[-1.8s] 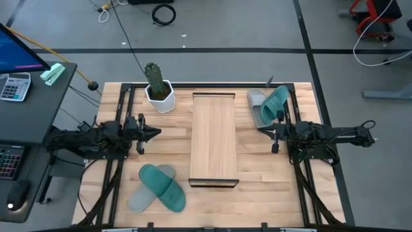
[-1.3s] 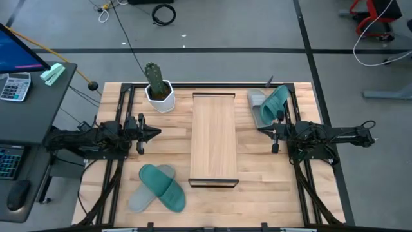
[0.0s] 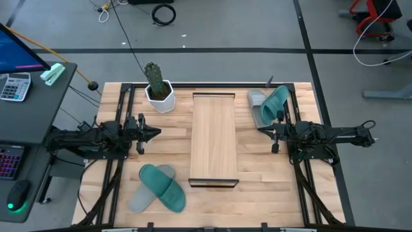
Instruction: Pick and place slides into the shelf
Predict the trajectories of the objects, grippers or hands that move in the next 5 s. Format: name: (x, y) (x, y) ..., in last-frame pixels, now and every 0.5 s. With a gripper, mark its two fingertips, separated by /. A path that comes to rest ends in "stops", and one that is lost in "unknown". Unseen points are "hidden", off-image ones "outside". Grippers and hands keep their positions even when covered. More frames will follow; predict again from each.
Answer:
robot's right gripper: (258, 130)/(258, 129) (258, 130)/(258, 129) (258, 130)/(258, 129) (257, 130)/(258, 129) (257, 129)/(258, 128) (258, 127)/(258, 127) (262, 117)/(262, 117) (278, 102)/(278, 102) (275, 101)/(279, 100) (272, 102)/(277, 100) (276, 100)/(281, 98)

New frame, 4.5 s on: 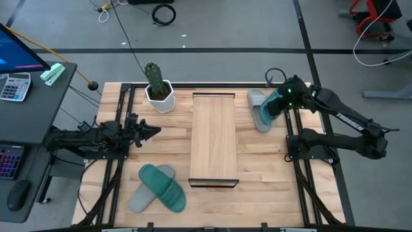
green slide sandal: (274, 104) (274, 104) (274, 104) (274, 104) (274, 104) (274, 104) (274, 104) (274, 104) (273, 102) (272, 101) (270, 95)
robot's right gripper: (272, 102)/(277, 100) (276, 100)/(281, 98) (278, 99)/(285, 98) (272, 108)/(283, 105) (268, 110)/(278, 106) (266, 112)/(276, 107) (265, 112)/(273, 107) (267, 110)/(269, 109) (268, 108)/(268, 108) (268, 106)/(269, 106) (277, 104)/(277, 104)

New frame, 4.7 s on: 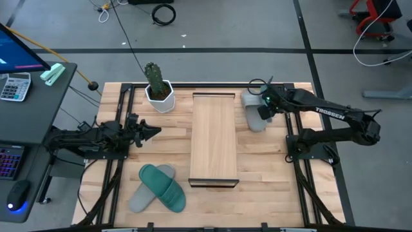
green slide sandal: (272, 99) (269, 92) (258, 88) (245, 89) (237, 97) (230, 108) (218, 137) (212, 147) (215, 147) (218, 146) (220, 147)
robot's right gripper: (272, 106)/(272, 106) (278, 96)/(279, 96) (275, 84)/(275, 84) (257, 88)/(257, 88) (256, 89)/(256, 89) (246, 104)/(246, 104) (234, 129)/(234, 129) (226, 137)/(226, 136) (226, 138)/(226, 138) (231, 140)/(231, 140) (233, 139)/(233, 139)

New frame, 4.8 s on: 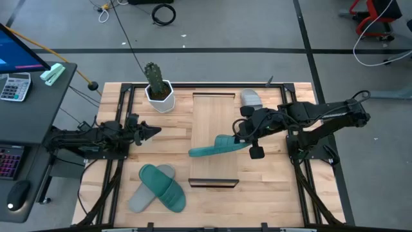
green slide sandal: (220, 146) (220, 150) (219, 153) (218, 153) (217, 154) (217, 156) (218, 158) (220, 160) (220, 162) (221, 164) (221, 166)
robot's right gripper: (233, 139)/(233, 139) (233, 140)/(233, 139) (233, 146)/(233, 146) (233, 145)/(233, 145) (230, 143)/(230, 143) (234, 151)/(233, 150) (236, 154)/(235, 152) (238, 158)/(235, 152) (240, 163)/(237, 157) (241, 165)/(237, 159) (237, 146)/(236, 142)

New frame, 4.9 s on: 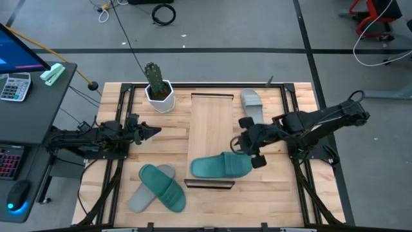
robot's right gripper: (236, 151)/(235, 146) (239, 142)/(239, 142) (237, 154)/(237, 154) (239, 154)/(239, 154) (240, 144)/(240, 144) (252, 135)/(252, 135) (268, 139)/(268, 139) (273, 141)/(273, 141) (273, 143)/(273, 143) (265, 141)/(265, 141) (264, 138)/(265, 138)

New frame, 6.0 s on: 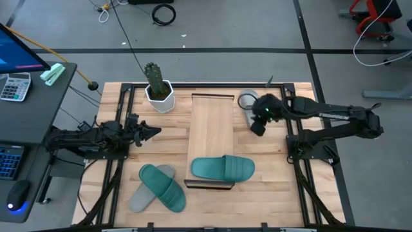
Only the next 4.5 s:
gray slide sandal: (253, 110) (253, 110) (253, 110) (253, 110) (253, 109) (254, 109) (256, 105) (257, 99) (255, 94) (243, 85)
robot's right gripper: (251, 118)/(253, 114) (253, 112)/(257, 103) (250, 106)/(254, 97) (251, 108)/(255, 99) (249, 109)/(254, 102) (253, 104)/(253, 103) (256, 100)/(256, 99) (263, 91)/(263, 91) (261, 88)/(261, 88) (249, 74)/(249, 74)

